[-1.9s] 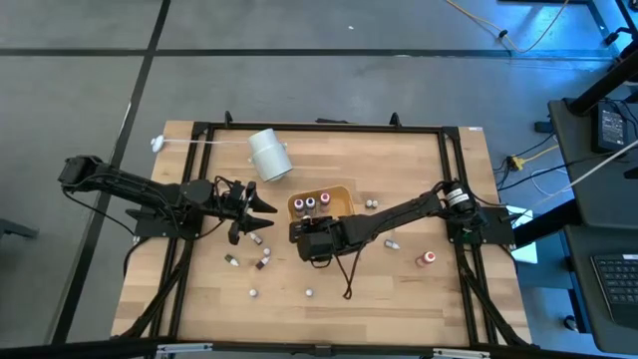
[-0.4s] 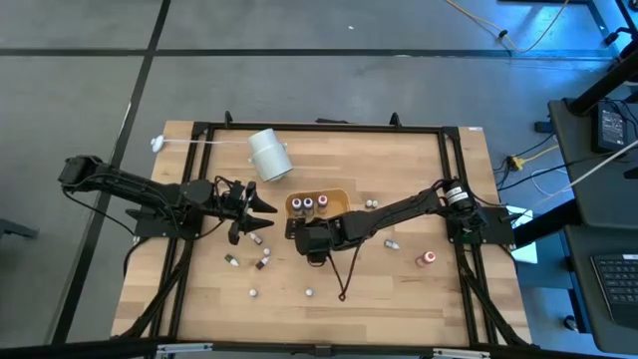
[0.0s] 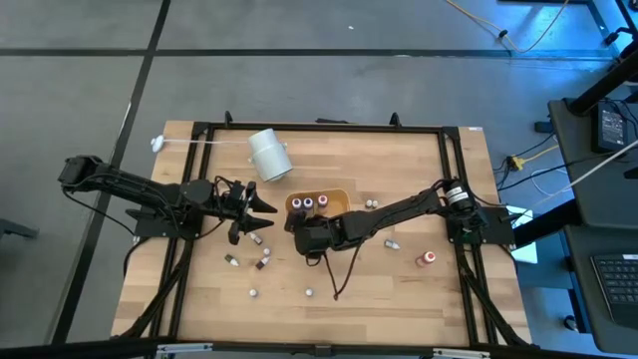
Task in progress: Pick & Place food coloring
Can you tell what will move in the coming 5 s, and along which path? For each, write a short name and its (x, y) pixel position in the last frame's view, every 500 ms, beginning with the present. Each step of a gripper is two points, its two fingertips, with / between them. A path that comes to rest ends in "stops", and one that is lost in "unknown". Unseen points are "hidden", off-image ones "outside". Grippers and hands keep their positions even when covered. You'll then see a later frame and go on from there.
pink-red food coloring bottle: (426, 259) (426, 259) (426, 259) (426, 259) (426, 259) (426, 259) (426, 259) (424, 258) (403, 245) (362, 223) (324, 217)
robot's right gripper: (306, 219)/(294, 216) (333, 234)/(323, 222) (390, 254)/(385, 238) (418, 268)/(411, 253) (428, 268)/(423, 254) (431, 265)/(427, 251) (429, 264)/(425, 249) (430, 260)/(427, 251) (409, 246)/(410, 239) (369, 225)/(368, 217) (325, 219)/(323, 211)

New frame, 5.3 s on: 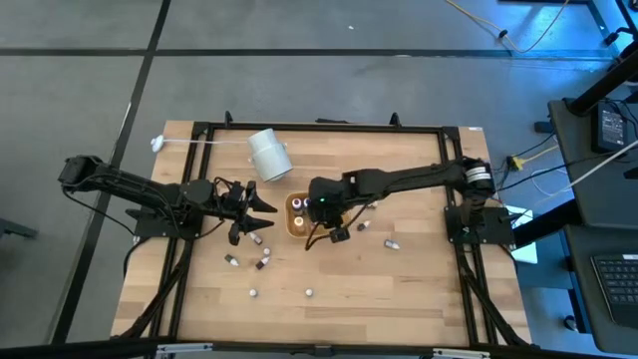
robot's right gripper: (318, 224)/(316, 217) (316, 228)/(313, 217) (324, 227)/(319, 214) (370, 222)/(369, 208) (370, 213)/(372, 200) (373, 210)/(374, 197) (373, 207)/(374, 197) (374, 207)/(374, 197) (373, 209)/(374, 200) (375, 206)/(375, 203) (370, 189)/(371, 185)

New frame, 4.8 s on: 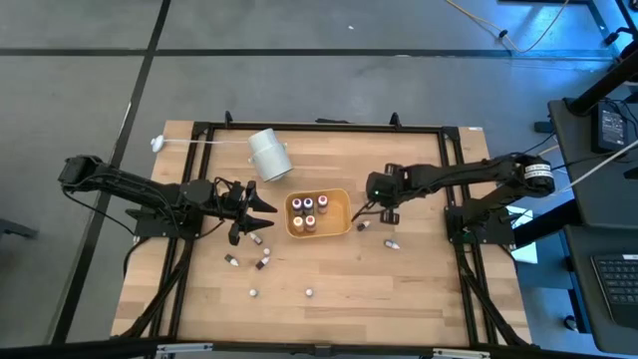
robot's right gripper: (381, 199)/(382, 196) (350, 193)/(350, 190) (338, 221)/(337, 218) (338, 224)/(337, 218) (337, 215)/(337, 208) (369, 213)/(368, 206) (366, 210)/(366, 198) (367, 211)/(367, 195) (367, 209)/(367, 200) (368, 208)/(368, 204) (361, 190)/(361, 186)

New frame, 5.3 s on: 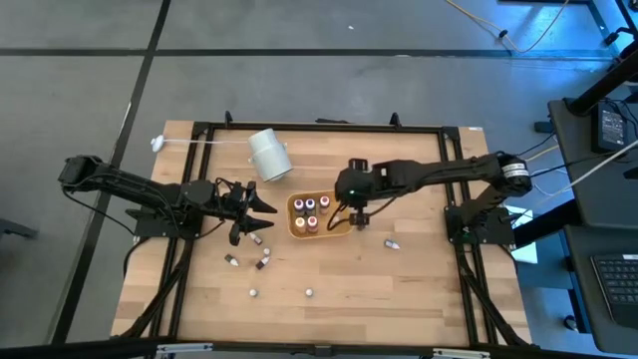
small grey dropper bottle: (392, 244) (392, 244) (392, 244) (392, 244) (392, 244) hidden hidden hidden hidden (338, 220) (328, 228)
robot's right gripper: (344, 196)/(344, 193) (339, 212)/(339, 209) (339, 215)/(338, 209) (339, 212)/(338, 205) (369, 227)/(368, 220) (393, 243)/(394, 236) (388, 250)/(391, 235) (390, 243)/(391, 237) (379, 233)/(379, 230) (336, 222)/(335, 217) (328, 232)/(327, 228)

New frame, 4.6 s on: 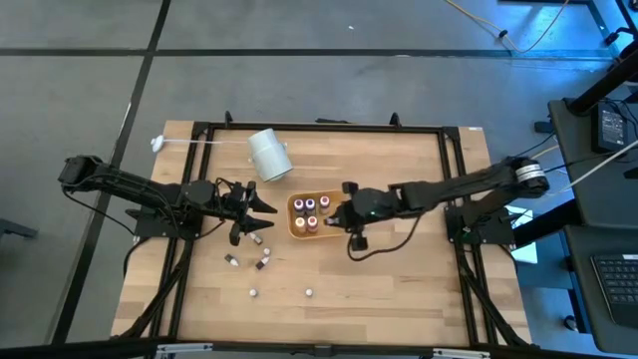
robot's right gripper: (331, 224)/(330, 220) (328, 233)/(328, 228) (329, 228)/(328, 223) (329, 229)/(328, 222) (337, 228)/(335, 221) (361, 223)/(360, 216) (365, 235)/(362, 220) (365, 231)/(363, 217) (363, 232)/(361, 219) (364, 232)/(362, 225) (373, 218)/(373, 214)

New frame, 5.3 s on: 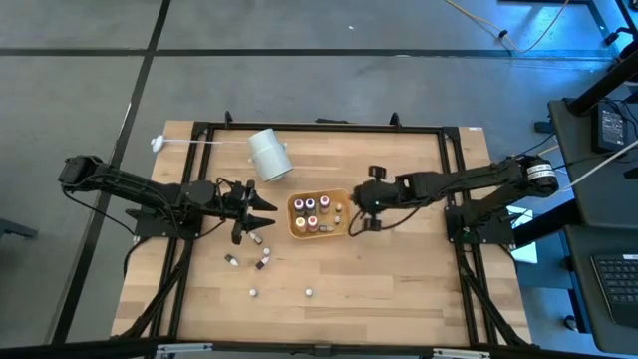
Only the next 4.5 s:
robot's left gripper: (278, 210)/(276, 222) (278, 211)/(276, 222) (278, 211)/(276, 222) (278, 211)/(276, 222) (278, 210)/(276, 222) (276, 228)/(273, 239) (283, 248)/(281, 261) (307, 276)/(303, 290) (314, 283)/(311, 297) (313, 284)/(308, 297)
robot's right gripper: (357, 201)/(358, 197) (332, 217)/(332, 212) (332, 223)/(332, 219) (332, 224)/(332, 217) (351, 221)/(350, 213) (364, 219)/(365, 210) stops

